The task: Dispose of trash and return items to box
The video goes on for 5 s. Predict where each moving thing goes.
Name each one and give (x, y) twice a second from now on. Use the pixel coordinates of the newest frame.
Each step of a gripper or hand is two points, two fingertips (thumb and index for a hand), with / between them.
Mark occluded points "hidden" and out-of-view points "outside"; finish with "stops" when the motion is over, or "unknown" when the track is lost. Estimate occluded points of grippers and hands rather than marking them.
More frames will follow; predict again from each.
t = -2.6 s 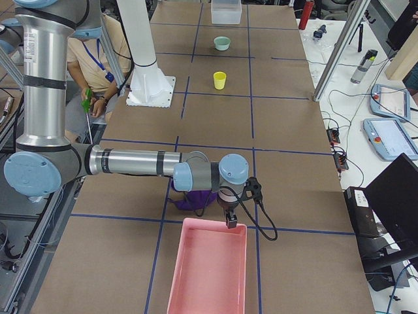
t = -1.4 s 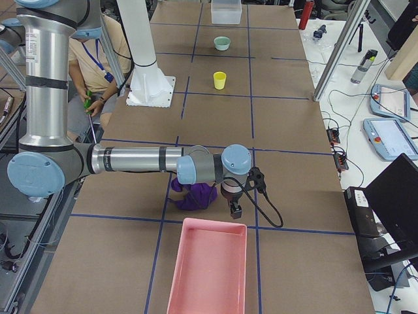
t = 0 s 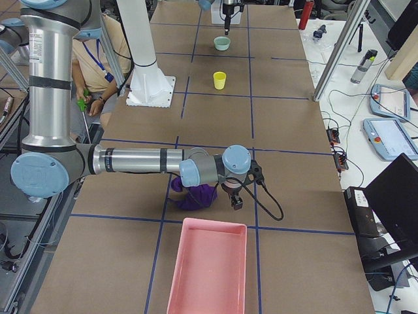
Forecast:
yellow cup: (219, 80) (219, 80) (219, 80) (220, 80) (222, 76) (224, 72) (229, 62) (239, 40) (250, 18) (256, 5) hidden
hand (person's right) on the left: (86, 99)/(82, 105) (87, 102)/(83, 108) (88, 103)/(84, 108) (88, 103)/(84, 108) (88, 102)/(84, 107) (88, 100)/(84, 105) (88, 99)/(84, 104) (88, 101)/(84, 106) (88, 102)/(83, 107) (87, 105)/(82, 110) (87, 107)/(83, 113)
robot's left gripper: (227, 33)/(225, 37) (220, 57)/(221, 63) (218, 65)/(219, 72) (218, 70)/(218, 78) (215, 77)/(215, 83) (215, 80)/(215, 80) (230, 62)/(230, 62) (247, 36)/(247, 36) (254, 16)/(254, 16) outside outside
robot's right gripper: (226, 185)/(234, 205) (226, 184)/(234, 204) (226, 184)/(234, 204) (225, 185)/(234, 204) (225, 185)/(233, 205) (224, 185)/(233, 204) (225, 177)/(232, 196) (220, 166)/(220, 185) (197, 170)/(192, 189) (194, 173)/(188, 190) (196, 176)/(192, 190)

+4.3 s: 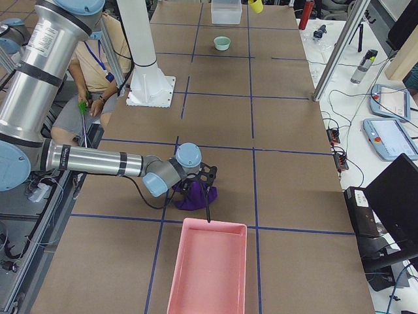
purple cloth: (195, 196) (194, 195) (199, 188) (204, 179) (213, 172) (224, 168) (236, 181) (224, 225) (207, 269) (203, 279) (200, 287)
yellow cup: (256, 5) hidden hidden (225, 1) (224, 4) (222, 9) stops
green-handled reacher tool: (84, 120) (85, 124) (88, 125) (92, 125) stops
hand (person's right) on the left: (88, 103)/(83, 108) (86, 107)/(82, 112) (88, 108)/(85, 114) (91, 108)/(89, 115) stops
robot's left gripper: (254, 4)/(254, 5) outside outside outside (222, 5)/(222, 6) (220, 9)/(219, 10) (226, 6)/(225, 8) outside (240, 3)/(239, 7) (232, 21)/(231, 26) (227, 32)/(225, 36)
robot's right gripper: (194, 173)/(187, 191) (197, 173)/(191, 190) (194, 180)/(192, 185) (200, 170)/(200, 171) (212, 158)/(212, 159) (221, 152)/(221, 152) (232, 159)/(232, 160) (223, 207)/(223, 208) (199, 261)/(199, 262) (194, 259)/(194, 275) (220, 212)/(221, 239)

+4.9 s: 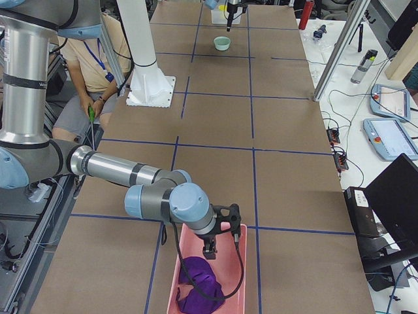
mint green bowl: (222, 43) (222, 43) (222, 43) (223, 41) (226, 34) (232, 14) (229, 11) (227, 8) stops
robot's left gripper: (228, 29)/(227, 34) (225, 36)/(222, 41) (223, 41)/(220, 45) (222, 45)/(222, 46) (225, 35)/(225, 35) (232, 11)/(232, 11) outside outside outside outside outside
robot's right gripper: (213, 226)/(214, 252) (224, 200)/(225, 225) (224, 197)/(225, 221) (223, 197)/(225, 221) (223, 195)/(225, 218) (222, 193)/(224, 216) (221, 194)/(223, 217) (220, 195)/(222, 218) (223, 189)/(226, 211) (230, 169)/(232, 190) (229, 170)/(231, 190)

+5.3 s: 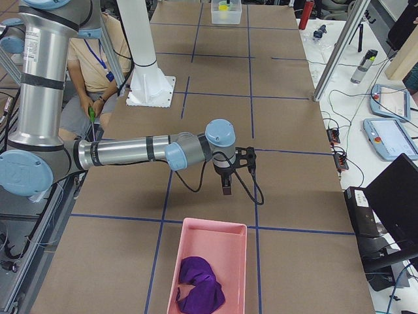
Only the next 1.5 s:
robot's right gripper: (227, 171)/(228, 192) (223, 172)/(224, 193) (227, 173)/(228, 194) (237, 178)/(240, 199)

